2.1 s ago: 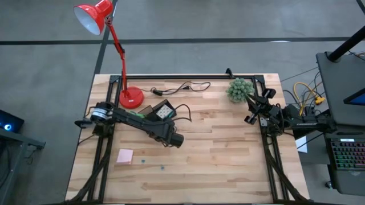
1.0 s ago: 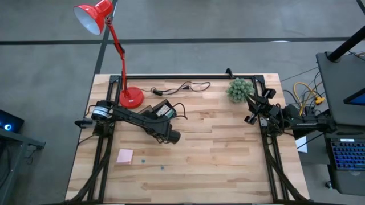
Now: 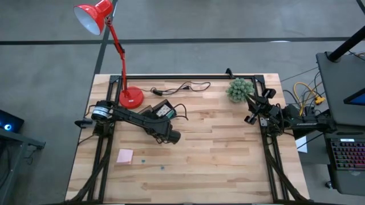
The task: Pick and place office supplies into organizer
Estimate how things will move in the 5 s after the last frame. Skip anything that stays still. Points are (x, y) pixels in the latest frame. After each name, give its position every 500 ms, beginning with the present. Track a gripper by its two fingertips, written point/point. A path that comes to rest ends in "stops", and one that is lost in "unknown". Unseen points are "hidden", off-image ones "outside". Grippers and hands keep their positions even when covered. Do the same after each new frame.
robot's left gripper: (152, 122)/(155, 127) (154, 122)/(157, 127) (165, 133)/(169, 138) (175, 154)/(178, 160) (166, 168)/(168, 174) (147, 167)/(150, 174) (132, 162)/(134, 169) (129, 160)/(130, 166) (126, 160)/(128, 166) (127, 161)/(128, 167) (127, 163)/(128, 164)

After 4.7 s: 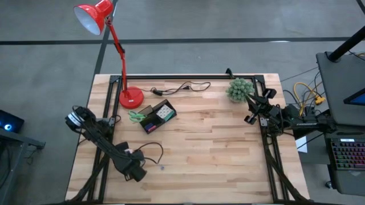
robot's left gripper: (128, 162)/(129, 166) (125, 166)/(125, 166) (127, 167)/(127, 167) (144, 157)/(144, 157) (162, 144)/(162, 144) (178, 127)/(178, 127) (176, 113)/(176, 113) (169, 109)/(169, 109) (166, 109)/(166, 109) stops

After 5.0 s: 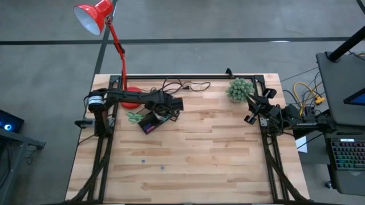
robot's left gripper: (165, 111)/(165, 111) (167, 111)/(167, 111) (169, 111)/(169, 111) (169, 112)/(169, 112) (168, 112)/(172, 115) (173, 114)/(178, 117) (178, 130)/(182, 135) (173, 158)/(177, 164) (148, 162)/(155, 165) (140, 161)/(147, 164) (141, 160)/(148, 161)

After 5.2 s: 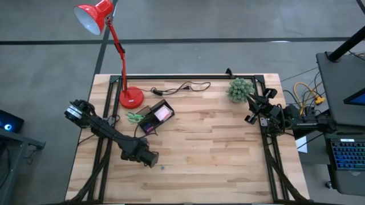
robot's left gripper: (143, 161)/(149, 162) (142, 162)/(149, 164) (142, 163)/(147, 164) (144, 163)/(145, 163) (145, 163)/(146, 163) (145, 163)/(146, 163) (148, 159)/(148, 159) (155, 143)/(156, 143) (160, 127)/(160, 127) (160, 122)/(160, 122) (159, 122)/(160, 122)

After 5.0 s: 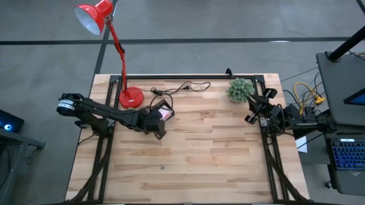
robot's left gripper: (159, 122)/(160, 122) (159, 122)/(159, 123) (158, 121)/(158, 122) (156, 122)/(157, 123) (156, 123)/(156, 123) (156, 123)/(156, 123) (154, 120)/(157, 124) (157, 120)/(160, 125) (161, 118)/(164, 124) (173, 132)/(176, 137) (160, 174)/(167, 174)

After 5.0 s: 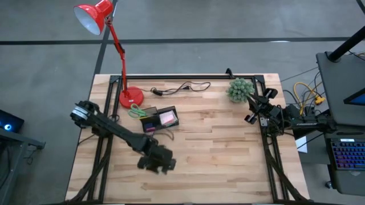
robot's left gripper: (160, 174)/(167, 174) (163, 171)/(169, 174) (163, 166)/(163, 173) (167, 158)/(163, 165) (170, 165)/(165, 170) (168, 167)/(163, 172) (168, 168)/(163, 172) (166, 169)/(163, 171) stops

